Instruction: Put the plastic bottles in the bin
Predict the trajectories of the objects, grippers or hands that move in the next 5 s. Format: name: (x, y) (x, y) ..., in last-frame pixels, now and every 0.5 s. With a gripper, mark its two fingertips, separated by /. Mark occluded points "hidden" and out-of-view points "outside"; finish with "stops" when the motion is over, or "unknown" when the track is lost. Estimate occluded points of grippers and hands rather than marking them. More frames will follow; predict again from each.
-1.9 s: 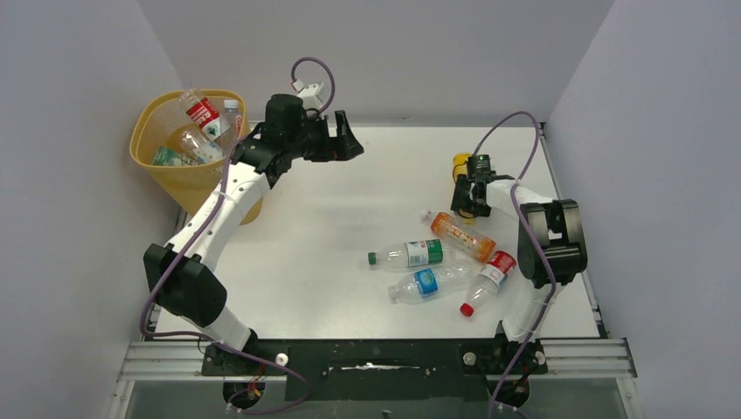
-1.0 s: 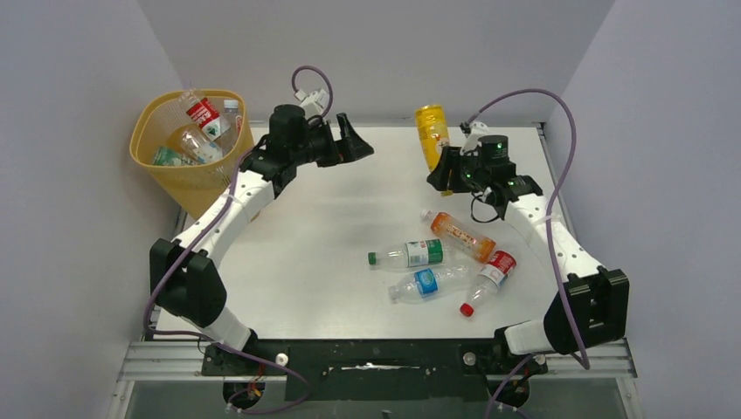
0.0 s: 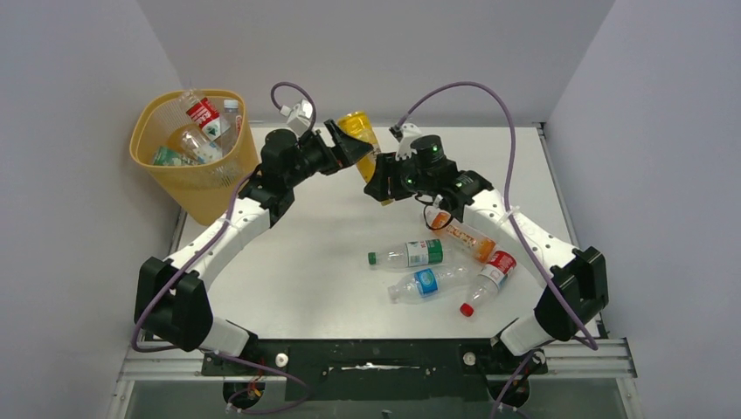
yellow bottle: (366, 155) (357, 160) (328, 141) (247, 98) (172, 92) (166, 106) (181, 125) stops
left gripper: (330, 122)/(372, 147) (323, 121)/(363, 145) (292, 104)/(333, 129) (197, 63)/(250, 84) (122, 60)/(172, 78) (123, 66)/(163, 89) (136, 64)/(175, 88) (140, 44)/(188, 68) (230, 48)/(277, 79) (291, 74)/(326, 109) (333, 105)/(357, 142)
right gripper: (366, 190)/(390, 198) (358, 199)/(385, 205) (358, 200)/(390, 206) (364, 196)/(398, 204) (364, 200)/(398, 207) (364, 206)/(396, 212) (364, 208)/(396, 214) (368, 213)/(400, 220) (398, 219)/(427, 229) (430, 223)/(454, 232) (438, 230)/(461, 236)

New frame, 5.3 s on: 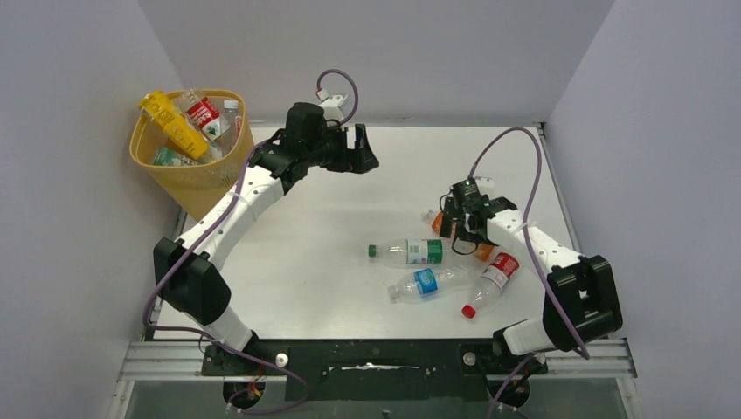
orange-label bottle: (461, 235) (459, 227) (455, 221) (456, 218) (454, 218) (455, 218) (456, 219) (452, 201) (438, 180) (409, 176) (393, 177)
left gripper: (360, 125)/(377, 164) (361, 126)/(378, 166) (362, 127)/(379, 167) (362, 131)/(377, 170) (362, 131)/(377, 170) (365, 130)/(381, 170) (367, 129)/(384, 169) (369, 126)/(390, 166) (370, 123)/(398, 162) stops
right gripper: (443, 234)/(467, 240) (440, 225)/(466, 230) (436, 218)/(464, 222) (436, 212)/(467, 219) (434, 207)/(465, 215) (438, 214)/(468, 221) (442, 221)/(470, 228) (441, 210)/(467, 218) (428, 193)/(453, 203) (400, 191)/(427, 201) (383, 194)/(412, 203)

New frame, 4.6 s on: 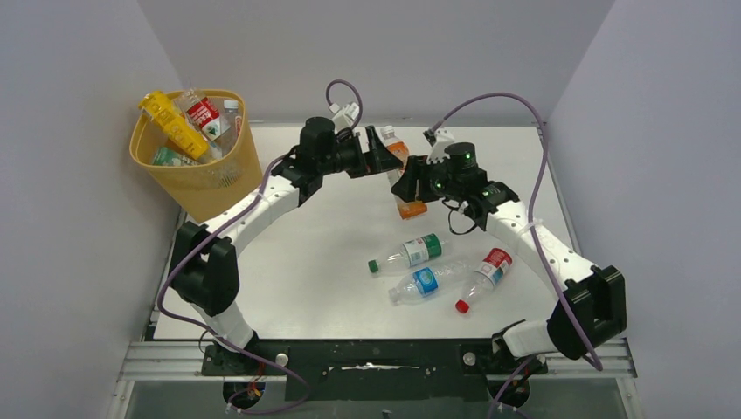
orange-label bottle: (402, 175) (390, 178) (388, 182) (383, 184) (370, 175) (295, 129) (210, 99) (190, 101) (193, 114) (193, 127) (197, 127)
left gripper: (370, 127)/(401, 163) (365, 125)/(396, 157) (364, 127)/(394, 161) (360, 130)/(390, 164) (349, 120)/(379, 156) (254, 74)/(295, 104) (139, 44)/(195, 69) (124, 42)/(175, 73) (149, 50)/(187, 90) (163, 54)/(194, 100) (212, 48)/(238, 93)
right gripper: (393, 191)/(420, 200) (380, 194)/(409, 204) (375, 198)/(406, 208) (372, 205)/(404, 214) (381, 202)/(412, 212) (394, 194)/(424, 207) (396, 196)/(426, 210) (395, 199)/(425, 212) stops

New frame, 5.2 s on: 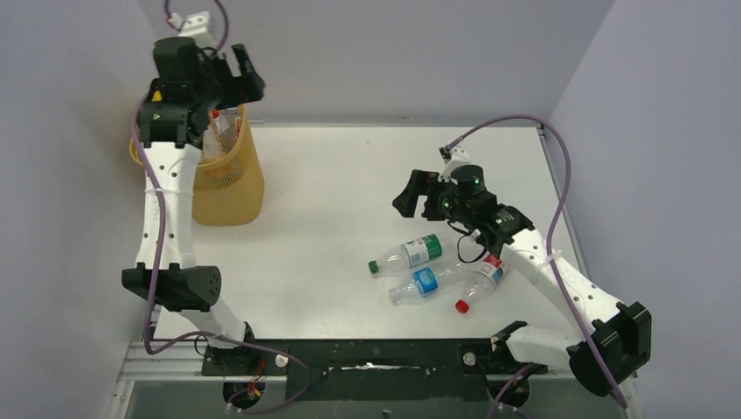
green-label clear bottle: (406, 255) (408, 256) (408, 255) (408, 255) (408, 256) (408, 256) (408, 253) (379, 201) (293, 114) (201, 90) (162, 111)
left gripper: (240, 45)/(262, 88) (332, 109)/(345, 151) (371, 155)/(377, 197) (412, 197)/(406, 236) (438, 220)/(424, 254) (443, 220)/(429, 254) (442, 219)/(428, 251) (403, 164)/(394, 198) (296, 70)/(305, 109) (190, 47)/(216, 85) (149, 70)/(179, 107)
right gripper: (394, 204)/(425, 218) (421, 219)/(447, 236) (446, 219)/(466, 238) (454, 219)/(474, 238) (459, 216)/(478, 238) (461, 217)/(481, 239) (462, 218)/(481, 240) (460, 218)/(480, 240) (453, 217)/(475, 237) (444, 214)/(467, 234) (439, 213)/(462, 233)

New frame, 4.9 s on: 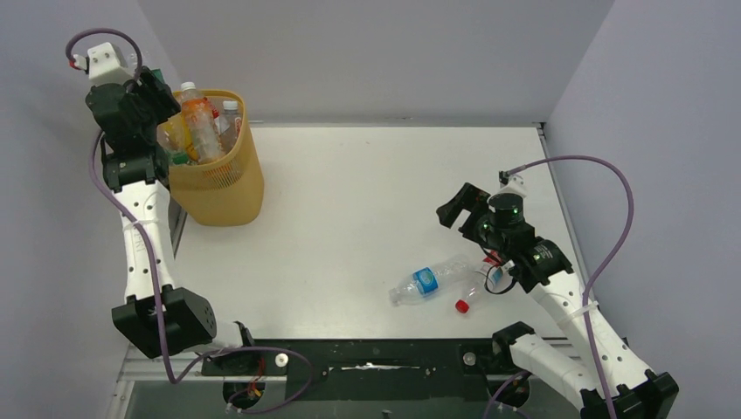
blue-label clear bottle: (430, 280) (430, 280) (430, 280) (430, 280) (430, 280) (430, 280) (430, 280) (430, 280) (430, 280) (425, 274) (416, 261)
left gripper: (148, 69)/(178, 106) (153, 76)/(185, 112) (157, 82)/(191, 116) (172, 57)/(210, 89) (225, 45)/(260, 77) (376, 133)/(387, 173) (432, 210)/(423, 248) (467, 245)/(449, 276) (475, 259)/(452, 284) (473, 255)/(447, 279) (462, 237)/(435, 262)
right gripper: (439, 213)/(462, 233) (438, 214)/(461, 233) (438, 215)/(461, 234) (439, 215)/(461, 234) (447, 216)/(468, 235) (480, 215)/(495, 237) (499, 214)/(511, 237) (508, 216)/(523, 238) (509, 220)/(524, 242) stops

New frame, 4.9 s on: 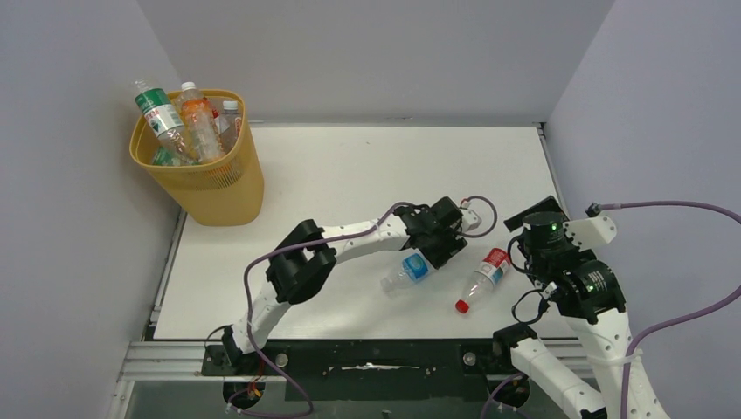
blue-label clear bottle: (418, 265) (403, 237) (389, 219) (324, 146) (222, 78) (192, 93) (127, 99) (136, 110) (138, 107) (143, 114) (151, 124)
left gripper: (464, 242)/(438, 266) (446, 207)/(421, 237) (427, 185)/(407, 217) (344, 97)/(339, 139) (214, 20)/(234, 60) (181, 32)/(203, 78) (103, 48)/(133, 87) (119, 68)/(143, 98) (125, 68)/(147, 96) (140, 91)/(161, 118) (151, 98)/(174, 126)
right gripper: (506, 222)/(521, 244) (500, 223)/(518, 245) (496, 223)/(514, 244) (485, 219)/(504, 240) (470, 220)/(489, 238) (457, 214)/(476, 234) (443, 210)/(464, 227) (430, 211)/(452, 227) (424, 212)/(447, 227) stops

